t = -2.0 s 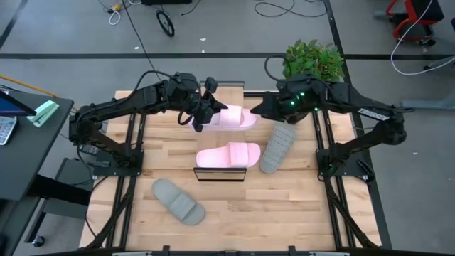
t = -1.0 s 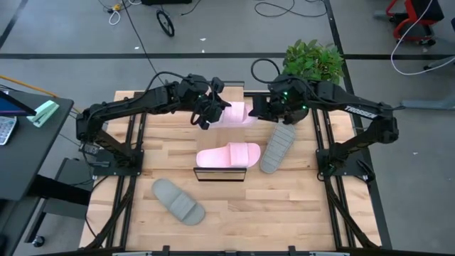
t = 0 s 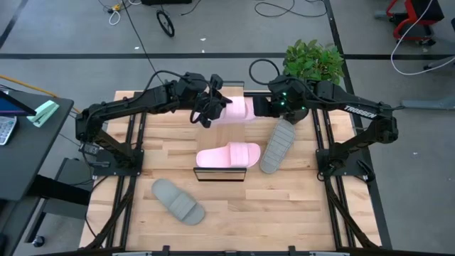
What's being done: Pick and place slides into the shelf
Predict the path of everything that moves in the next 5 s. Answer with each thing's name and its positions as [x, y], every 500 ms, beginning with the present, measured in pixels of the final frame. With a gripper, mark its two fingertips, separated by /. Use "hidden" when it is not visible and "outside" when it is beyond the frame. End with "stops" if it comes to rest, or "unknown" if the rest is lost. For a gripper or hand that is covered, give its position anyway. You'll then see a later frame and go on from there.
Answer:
pink slide: [229, 111] [236, 118] [235, 117] [228, 123] [227, 127] [229, 128] [229, 130] stops
robot's left gripper: [231, 102]/[230, 104] [225, 91]/[224, 96] [215, 82]/[216, 86] stops
robot's right gripper: [254, 113]/[255, 113] [258, 113]/[259, 113] [256, 112]/[257, 112] [248, 119]/[249, 119] [252, 123]/[253, 123] [251, 128]/[252, 128] [256, 129]/[257, 129] [255, 132]/[257, 131] [254, 134]/[260, 132] [255, 133]/[262, 130] [257, 127]/[263, 124]

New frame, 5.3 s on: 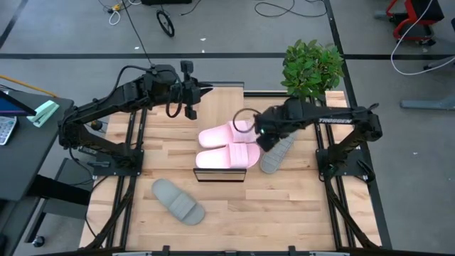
robot's left gripper: [211, 85]/[211, 88] [204, 97]/[204, 99] [192, 118]/[192, 120] [182, 148]/[183, 150] [177, 175]/[179, 179] [174, 178]/[177, 184] [171, 184]/[173, 188] [169, 192]/[172, 196] [173, 195]/[176, 200] [175, 201]/[177, 206] [177, 204]/[177, 204]
robot's right gripper: [273, 136]/[279, 131] [283, 143]/[289, 138] [292, 153]/[298, 148] [296, 166]/[302, 160] [298, 180]/[303, 174] [298, 187]/[303, 181] [295, 185]/[300, 179] stops

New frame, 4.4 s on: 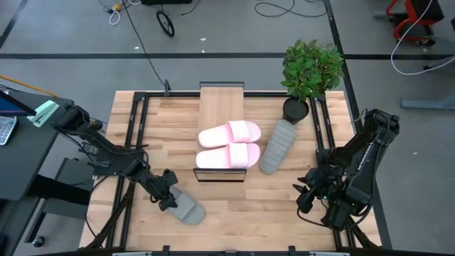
gray slide: [178, 202] [179, 202] [180, 210] [188, 215] [201, 172] [215, 125] [222, 110] [220, 99] [224, 104] [226, 108] [226, 110]
robot's left gripper: [175, 201]/[177, 207] [176, 203]/[176, 204] [174, 213]/[174, 213] [180, 220]/[180, 220] [195, 185]/[195, 185] [211, 120]/[211, 120] [224, 106]/[224, 106] [224, 97]/[224, 97] [229, 104]/[229, 104] [229, 105]/[229, 105] [230, 112]/[230, 112]

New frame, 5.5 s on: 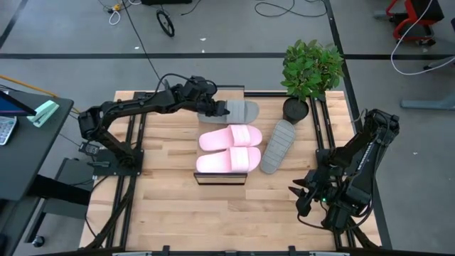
pink slide: [230, 137] [230, 138] [230, 138] [231, 139] [231, 141] [231, 141] [231, 141] [231, 144] [231, 149] stops
pink slide: [228, 161] [228, 161] [228, 161] [229, 162] [229, 164] [229, 164] [229, 164] [228, 168] [227, 174] stops
gray slide: [227, 112] [227, 112] [226, 113] [227, 114] [227, 116] [226, 117] [226, 119] [227, 122] [227, 127] stops
wooden shelf with black frame: [221, 135] [221, 135] [221, 135] [221, 136] [222, 137] [222, 137] [222, 138] [222, 141] [221, 144] stops
robot's left gripper: [229, 114]/[229, 114] [228, 115]/[228, 115] [228, 113]/[229, 113] [230, 118]/[230, 118] [230, 120]/[230, 120] [229, 120]/[231, 120] [234, 124]/[237, 125] [234, 130]/[237, 131] stops

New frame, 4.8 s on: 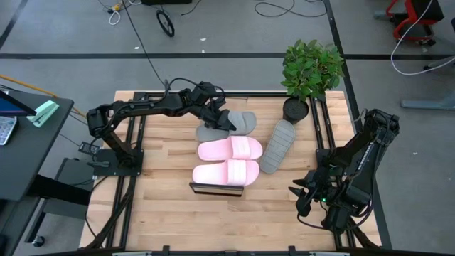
robot's left gripper: [231, 131]/[235, 130] [229, 132]/[232, 132] [229, 135]/[233, 134] [226, 138]/[229, 138] [224, 138]/[228, 138] [220, 138]/[224, 138] [203, 133]/[205, 136] [190, 146]/[192, 151] [187, 146]/[190, 152] [187, 143]/[190, 148] [187, 136]/[190, 141]
robot's right gripper: [289, 187]/[293, 181] [289, 187]/[293, 181] [289, 187]/[293, 181] [289, 187]/[293, 181] [289, 187]/[293, 181] [289, 187]/[293, 181] [290, 166]/[296, 161] [294, 147]/[298, 146] [291, 147]/[292, 147] [293, 142]/[296, 142] [291, 141]/[300, 139]

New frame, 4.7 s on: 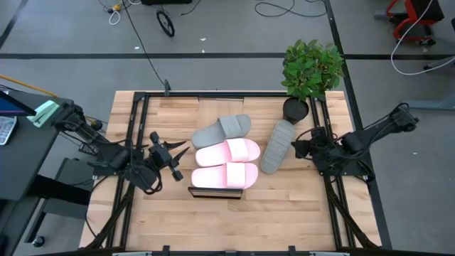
robot's left gripper: [187, 142]/[190, 147] [187, 132]/[190, 136] [190, 134]/[192, 137] [191, 142]/[193, 145] [191, 144]/[192, 147] [191, 145]/[192, 147] [191, 145]/[192, 147] [191, 145]/[192, 148] [191, 146]/[192, 148] stops
robot's right gripper: [291, 143]/[297, 141] [291, 138]/[302, 137] [287, 135]/[299, 135] [286, 133]/[298, 133] [285, 135]/[298, 135] [292, 134]/[304, 133] [294, 133]/[306, 132] [287, 137]/[294, 139] [292, 133]/[299, 136] [291, 134]/[298, 137] [286, 132]/[291, 137]

